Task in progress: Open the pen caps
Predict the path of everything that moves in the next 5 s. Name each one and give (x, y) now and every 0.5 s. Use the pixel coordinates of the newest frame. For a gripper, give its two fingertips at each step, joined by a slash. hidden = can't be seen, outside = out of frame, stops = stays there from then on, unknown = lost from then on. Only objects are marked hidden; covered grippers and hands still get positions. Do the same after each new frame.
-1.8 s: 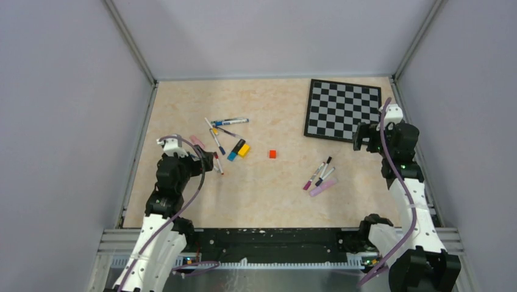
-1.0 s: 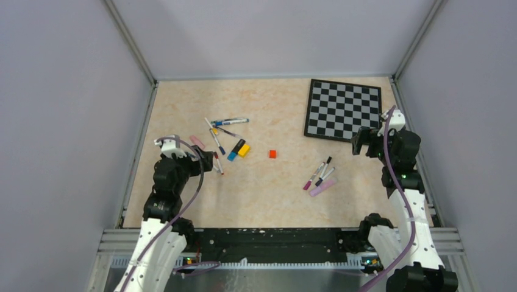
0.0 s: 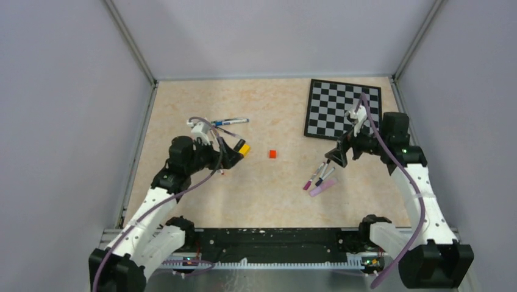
robot's left gripper: (226, 155)/(242, 155) (253, 164)/(272, 167) (236, 153)/(256, 153) (208, 154)/(222, 151) (210, 157)/(224, 153) (212, 156)/(225, 154) (212, 159)/(223, 156) (212, 156)/(221, 154) stops
robot's right gripper: (325, 154)/(339, 138) (318, 174)/(329, 159) (321, 171)/(333, 157) (321, 171)/(333, 156) (323, 168)/(336, 154) (326, 166)/(340, 153) stops

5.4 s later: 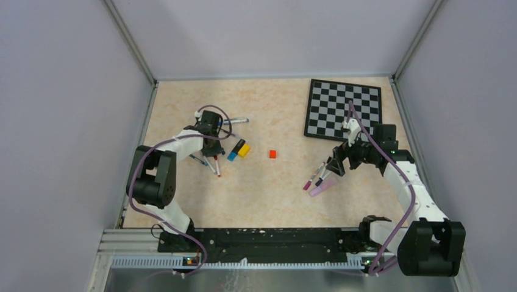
white marker with red tip: (217, 166) (236, 162) (269, 163) (282, 157) (287, 159) (291, 160) (295, 163) (299, 166) (300, 167) (296, 165) (288, 162)
red pen cap: (216, 157) (233, 151) (266, 151) (277, 146) (281, 148) (285, 150) (288, 154) (290, 157) (291, 159) (286, 157) (277, 156)
robot's left gripper: (215, 154)/(216, 154) (225, 146)/(226, 146) (264, 144)/(265, 144) (275, 140)/(277, 139) (280, 139)/(281, 138) (266, 136)/(278, 135) (276, 152)/(287, 151) (287, 158)/(295, 158) (292, 157)/(295, 157) (291, 155)/(292, 155) (273, 148)/(274, 148)
robot's right gripper: (326, 166)/(340, 153) (319, 172)/(328, 157) (291, 161)/(294, 148) (281, 161)/(286, 154) (281, 157)/(281, 156) (290, 163)/(291, 162) (297, 165)/(297, 165) (296, 166)/(296, 166) (296, 168)/(296, 167) (295, 167)/(295, 167) (283, 159)/(283, 158)

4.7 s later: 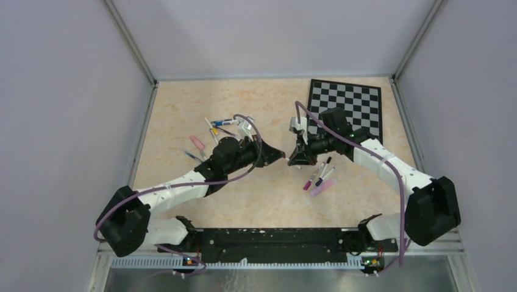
white marker with red tip: (294, 164) (284, 161) (276, 161) (272, 161) (271, 150) (278, 151) (288, 151) (283, 158) (296, 165) (296, 168) hidden
red pen cap: (284, 156) (273, 156) (263, 159) (260, 160) (259, 146) (266, 146) (277, 147) (271, 154) (285, 163) (284, 168) hidden
robot's left gripper: (282, 152)/(283, 151) (269, 151)/(270, 150) (261, 155)/(261, 155) (257, 156)/(257, 156) (257, 143)/(258, 143) (268, 143)/(269, 143) (277, 144)/(278, 144) (264, 148)/(265, 148) (239, 129)/(239, 129) (265, 162)/(269, 160) (283, 171)/(286, 171)
robot's right gripper: (289, 162)/(289, 162) (280, 159)/(280, 159) (276, 162)/(276, 161) (277, 163)/(277, 162) (290, 183)/(290, 170) (290, 168)/(292, 150) (281, 162)/(282, 151) (274, 163)/(274, 162) (293, 175)/(293, 174) (291, 178)/(291, 178) (289, 181)/(289, 180)

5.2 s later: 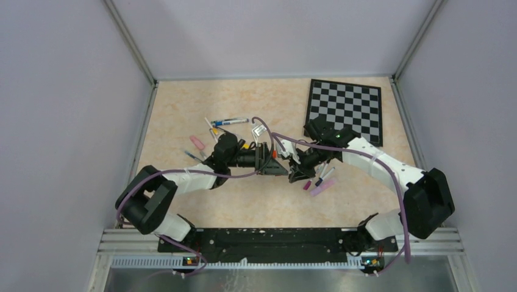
white marker with red tip: hidden hidden (297, 173) (297, 173) hidden hidden hidden hidden (305, 156) stops
robot's left gripper: (286, 172)/(288, 172) (287, 173)/(288, 173) (288, 174)/(288, 174) (288, 174)/(288, 174) (287, 169)/(287, 169) (268, 169)/(268, 169) (248, 176)/(249, 176) (230, 178)/(231, 177) (227, 176)/(230, 174) (223, 177)/(230, 174) (222, 178)/(229, 175)
robot's right gripper: (289, 181)/(289, 180) (289, 179)/(289, 178) (291, 185)/(289, 173) (289, 179)/(287, 172) (290, 170)/(290, 169) (310, 170)/(310, 169) (303, 157)/(303, 157) (305, 156)/(306, 156) stops

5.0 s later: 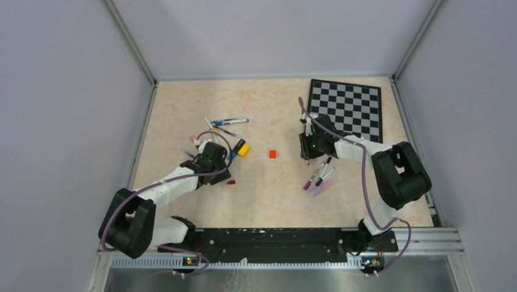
thin blue pen: (195, 158) (195, 158) hidden hidden (195, 158) (195, 158) (195, 158) (195, 158) (195, 158) (193, 155) (207, 149)
robot's left gripper: (222, 178)/(229, 175) (210, 159)/(230, 154) (213, 161)/(233, 157) (224, 159)/(242, 156) (206, 151)/(219, 146) (202, 155)/(212, 150) (195, 157)/(205, 151) (193, 162)/(199, 158) (195, 163)/(198, 160) (195, 162)/(195, 162) (204, 149)/(204, 149)
robot's right gripper: (302, 155)/(307, 153) (302, 154)/(309, 148) (311, 162)/(316, 151) (313, 164)/(318, 152) (314, 164)/(318, 153) (314, 164)/(318, 153) (314, 164)/(319, 153) (314, 164)/(319, 153) (314, 164)/(319, 152) (314, 164)/(319, 152) (312, 169)/(315, 157)

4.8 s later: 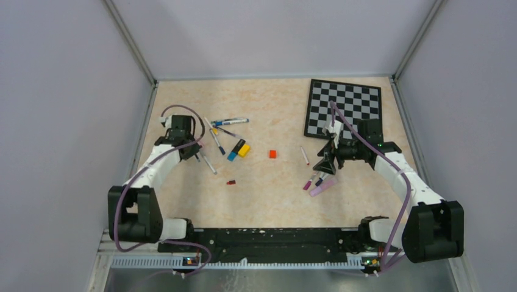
thin blue pen: (193, 151) (236, 145) (275, 144) (283, 140) (286, 139) (289, 145) (295, 156) (296, 158) stops
translucent blue pen cap: hidden (234, 132) (275, 129) (282, 123) (284, 121) (286, 129) (289, 143) (289, 146) (289, 146) (289, 148) hidden
robot's left gripper: (194, 152)/(194, 152) (237, 147)/(237, 147) (277, 147)/(277, 147) (286, 144)/(286, 144) (287, 145)/(287, 145) (280, 145)/(292, 153) (268, 141)/(283, 145) (279, 142)/(293, 138) (288, 143)/(294, 141) (290, 144)/(290, 144) (274, 127)/(274, 127)
robot's right gripper: (313, 167)/(317, 155) (311, 167)/(313, 153) (295, 140)/(298, 130) (283, 144)/(285, 139) (280, 140)/(281, 138) (282, 146)/(282, 146) (291, 159)/(291, 158) (292, 157)/(292, 157) (291, 158)/(291, 158) (291, 157)/(291, 157) (289, 154)/(289, 154)

